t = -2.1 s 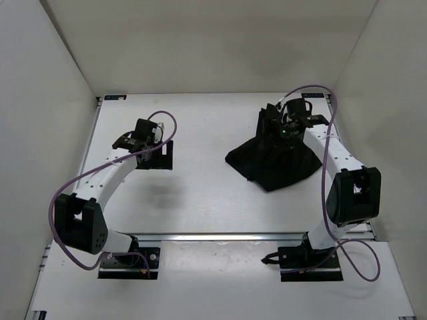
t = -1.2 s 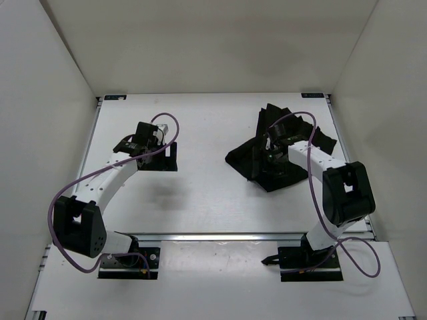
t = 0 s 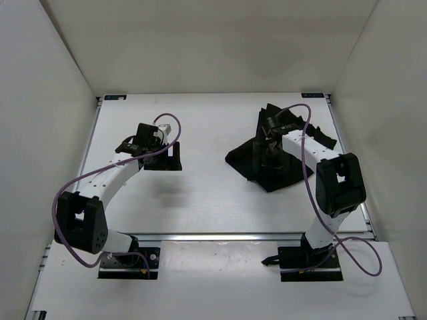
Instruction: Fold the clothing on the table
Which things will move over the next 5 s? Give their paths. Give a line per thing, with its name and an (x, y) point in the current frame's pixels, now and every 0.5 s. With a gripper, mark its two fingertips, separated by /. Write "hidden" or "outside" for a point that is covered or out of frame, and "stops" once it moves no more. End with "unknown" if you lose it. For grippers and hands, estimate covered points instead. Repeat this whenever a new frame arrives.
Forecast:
black pleated skirt: (279, 149) (279, 149) (273, 140) (263, 130) (259, 137) (249, 124) (236, 99) (228, 89) (228, 155) (229, 168) (226, 170)
robot's left gripper: (162, 168)/(181, 168) (162, 169)/(181, 170) (168, 169)/(186, 169) (192, 163)/(207, 159) (195, 150)/(210, 144) (205, 156)/(208, 155) (185, 138)/(185, 138) (185, 46)/(185, 46) (177, 175)/(177, 175) (165, 185)/(184, 184) (160, 163)/(177, 161)
robot's right gripper: (257, 172)/(277, 173) (259, 168)/(275, 170) (263, 143)/(264, 144) (250, 108)/(252, 108) (250, 113)/(251, 113) (248, 113)/(250, 113) (266, 120)/(267, 120) (292, 55)/(293, 55) (265, 186)/(266, 186) (268, 181)/(278, 184) (276, 158)/(281, 159)

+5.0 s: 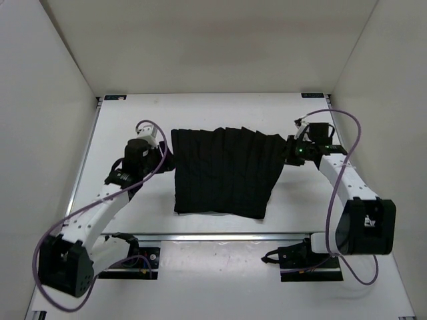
black pleated skirt: (226, 171) (226, 171) (226, 164) (227, 155) (227, 153) (227, 153) (227, 154) (228, 154) (228, 155) (230, 125) (230, 129)
robot's left gripper: (165, 161)/(178, 159) (188, 164)/(188, 164) (190, 155)/(190, 155) (186, 131)/(187, 131) (169, 134)/(189, 134) (169, 188)/(183, 186) (174, 188)/(185, 186) (181, 189)/(181, 189) (181, 180)/(181, 180) (186, 152)/(186, 152) (186, 128)/(186, 128)
robot's right gripper: (276, 160)/(277, 161) (270, 164)/(271, 164) (266, 152)/(266, 152) (269, 129)/(271, 130) (273, 130)/(290, 134) (255, 186)/(269, 190) (255, 185)/(264, 188) (257, 191)/(258, 191) (266, 183)/(267, 183) (267, 145)/(268, 145) (274, 129)/(275, 129)

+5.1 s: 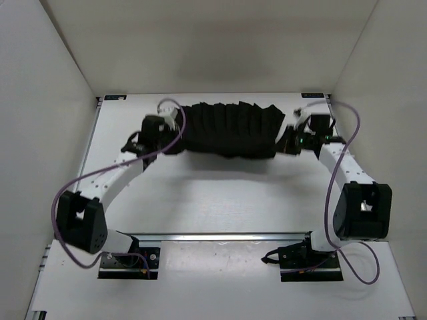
black pleated skirt: (230, 130) (221, 161) (226, 138) (228, 132) (227, 132) (227, 134) (227, 149) (231, 175) (235, 171) (244, 168) (239, 169)
robot's left gripper: (185, 146)/(185, 146) (173, 157)/(173, 157) (177, 124)/(195, 119) (176, 135)/(194, 132) (176, 133)/(191, 132) (185, 137)/(185, 137) (186, 159)/(186, 159) (191, 191)/(191, 191) (217, 186)/(217, 186) (232, 179)/(232, 179) (222, 179)/(222, 179)
robot's right gripper: (272, 149)/(273, 149) (257, 165)/(258, 166) (263, 121)/(279, 129) (264, 130)/(281, 136) (266, 137)/(277, 141) (269, 141)/(270, 142) (273, 162)/(274, 162) (276, 167)/(277, 167) (242, 151)/(243, 151) (229, 162)/(229, 162) (223, 164)/(229, 167)

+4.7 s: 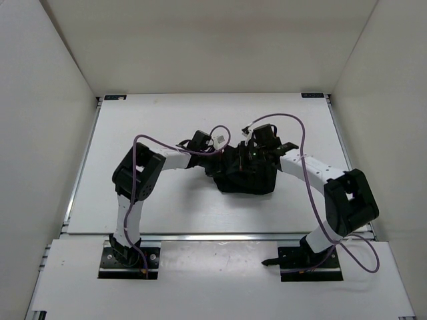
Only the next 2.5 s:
black pleated skirt: (245, 170) (235, 168) stops
robot's left gripper: (229, 178)/(229, 178) (213, 169)/(216, 168) (202, 162)/(207, 159) (216, 180)/(216, 180) (191, 158)/(205, 155) (151, 160)/(173, 160)
robot's right gripper: (227, 172)/(228, 172) (223, 150)/(234, 154) (252, 169)/(253, 169) (248, 177)/(249, 177) (252, 142)/(261, 145) (271, 164)/(278, 164)

